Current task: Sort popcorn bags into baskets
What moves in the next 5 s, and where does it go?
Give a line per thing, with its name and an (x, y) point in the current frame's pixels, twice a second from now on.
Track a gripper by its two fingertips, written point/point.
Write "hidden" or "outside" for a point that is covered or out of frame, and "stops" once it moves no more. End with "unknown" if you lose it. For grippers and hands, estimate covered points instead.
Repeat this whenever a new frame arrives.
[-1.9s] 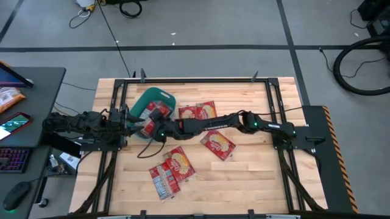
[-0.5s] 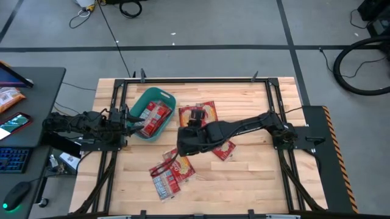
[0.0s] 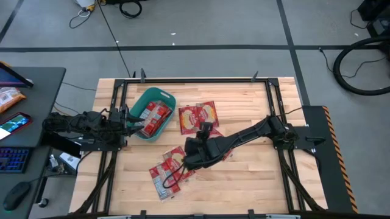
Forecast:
red popcorn bag: (218, 145) (218, 145) (218, 145) (218, 145) (218, 145) (218, 144) (217, 144) (214, 143) (209, 141) (204, 140) (200, 139)
robot's left gripper: (144, 120)/(144, 126) (144, 120)/(144, 126) (144, 120)/(144, 126) (144, 118)/(144, 124) (144, 119)/(144, 124) (144, 118)/(144, 124) (144, 119)/(145, 124) (144, 119)/(145, 124) (144, 119)/(145, 124) (150, 126)/(150, 131) (165, 132)/(164, 140)
robot's right gripper: (197, 138)/(198, 133) (207, 128)/(209, 125) (216, 121)/(218, 117) (212, 132)/(213, 129) (212, 146)/(213, 141) (236, 154)/(235, 145) (236, 153)/(235, 145) (233, 151)/(233, 148) (227, 150)/(227, 149) (211, 150)/(211, 150) (207, 148)/(207, 148)

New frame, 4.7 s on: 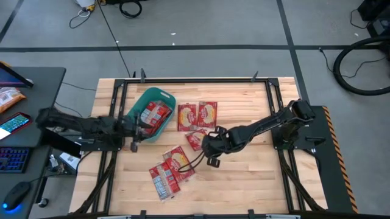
red popcorn bag: (202, 139) (199, 139) (196, 138) (193, 137) (191, 135) (183, 130) (163, 116) (157, 114) (155, 117) (153, 117) (150, 116)
robot's left gripper: (156, 129)/(156, 135) (168, 133)/(168, 143) (177, 139)/(177, 148) (186, 140)/(186, 148) (186, 142)/(186, 143) (180, 132)/(180, 133) (155, 119)/(155, 119) (145, 114)/(145, 115) (146, 114)/(147, 115) (158, 109)/(163, 115) (159, 105)/(163, 110)
robot's right gripper: (209, 148)/(209, 148) (205, 148)/(205, 147) (201, 146)/(201, 146) (198, 147)/(198, 147) (197, 148)/(197, 145) (203, 123)/(203, 120) (194, 118)/(194, 114) (193, 126)/(193, 123) (194, 131)/(194, 127) (197, 116)/(197, 113) (198, 113)/(198, 110)

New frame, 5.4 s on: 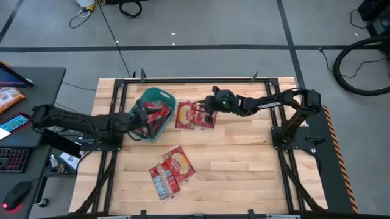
robot's left gripper: (163, 111)/(165, 117) (154, 113)/(156, 119) (151, 112)/(153, 119) (152, 112)/(154, 119) (151, 110)/(153, 116) stops
robot's right gripper: (198, 105)/(198, 102) (192, 104)/(193, 101) (190, 109)/(191, 106) (187, 103)/(189, 100) (179, 105)/(180, 103) (179, 109)/(180, 106) (181, 111)/(182, 108) (181, 112)/(182, 109) (181, 120)/(182, 117) (183, 120)/(185, 115) (183, 119)/(185, 112)

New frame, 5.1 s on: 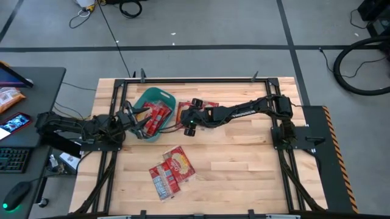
red popcorn bag: (186, 115) (186, 115) (186, 115) (185, 114) (185, 114) (184, 116) (182, 118) (177, 119) (168, 120) (156, 117) (148, 108)
robot's left gripper: (150, 109)/(153, 115) (150, 109)/(153, 115) (150, 109)/(153, 115) (150, 109)/(153, 115) (150, 109)/(153, 115) (150, 109)/(153, 115) (150, 109)/(153, 115) (149, 108)/(152, 114) (147, 108)/(150, 114) (141, 108)/(143, 114) (141, 108)/(143, 115)
robot's right gripper: (183, 119)/(185, 111) (188, 130)/(187, 122) (197, 128)/(193, 122) (193, 128)/(189, 122) (190, 128)/(189, 126) (187, 128)/(187, 128) (185, 124)/(185, 124) (183, 120)/(183, 120) (171, 122)/(171, 122) (159, 116)/(159, 116) (152, 108)/(152, 108)

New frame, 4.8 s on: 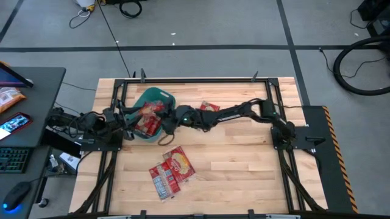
red popcorn bag: (151, 110) (149, 112) (150, 117) stops
robot's left gripper: (141, 108)/(143, 114) (142, 109)/(144, 115) (142, 109)/(144, 115) (142, 109)/(144, 116) (142, 109)/(144, 116) (143, 109)/(145, 116) (143, 109)/(145, 116) (143, 109)/(145, 116) (143, 109)/(145, 116) (145, 111)/(147, 118) (149, 112)/(151, 119)
robot's right gripper: (154, 112)/(154, 112) (148, 120)/(148, 118) (153, 120)/(152, 115) (167, 118)/(166, 112) (197, 114)/(197, 108) (217, 115)/(217, 109) (221, 110)/(222, 105) (216, 107)/(218, 103) (215, 110)/(215, 108) (211, 106)/(211, 105) (204, 111)/(204, 111)

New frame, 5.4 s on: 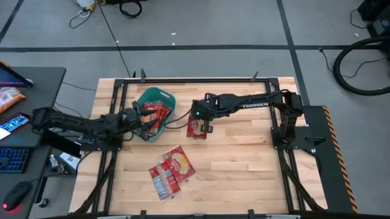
robot's left gripper: (158, 111)/(160, 118) (172, 113)/(174, 121) (179, 111)/(181, 118) (182, 117)/(183, 125) (184, 122)/(185, 130) (184, 122)/(184, 131) (184, 122)/(184, 131) (184, 123)/(184, 131) (179, 123)/(179, 131) (179, 126)/(179, 135) (177, 127)/(179, 137)
robot's right gripper: (203, 115)/(203, 115) (200, 118)/(200, 118) (197, 118)/(197, 118) (195, 117)/(195, 117) stops

